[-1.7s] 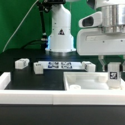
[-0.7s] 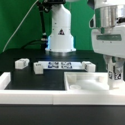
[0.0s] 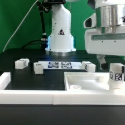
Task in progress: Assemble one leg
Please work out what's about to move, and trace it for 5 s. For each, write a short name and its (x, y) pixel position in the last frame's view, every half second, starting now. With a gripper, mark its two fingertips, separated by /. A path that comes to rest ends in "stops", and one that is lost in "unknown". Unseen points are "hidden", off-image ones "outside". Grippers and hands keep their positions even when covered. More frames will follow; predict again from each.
gripper: (107, 70)/(124, 73) (106, 69)/outside (104, 70)/outside (111, 70)/(122, 70) (110, 71)/(121, 71) (110, 70)/(119, 72) (112, 69)/(115, 72) (110, 69)/(117, 73) (109, 69)/outside (107, 69)/outside (106, 70)/outside

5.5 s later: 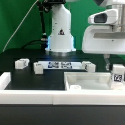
white table leg with marker tags: (117, 78) (114, 78) (115, 78) (116, 78) (116, 78) (117, 78) (117, 78) (117, 78) (116, 78) (115, 78) (114, 78)
gripper: (113, 71)/(124, 71) (110, 71)/(121, 72) (114, 70)/(121, 72) (117, 70)/(119, 72) (118, 69)/(119, 73) (114, 68)/(124, 73) (109, 67)/outside (108, 68)/outside (104, 69)/outside (110, 69)/(121, 70) (110, 69)/(121, 71)

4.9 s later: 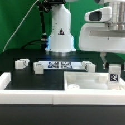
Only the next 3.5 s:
gripper: (110, 69)/(121, 70) (110, 70)/(119, 71) (113, 69)/(117, 71) (115, 69)/(116, 71) (114, 68)/(117, 73) stops

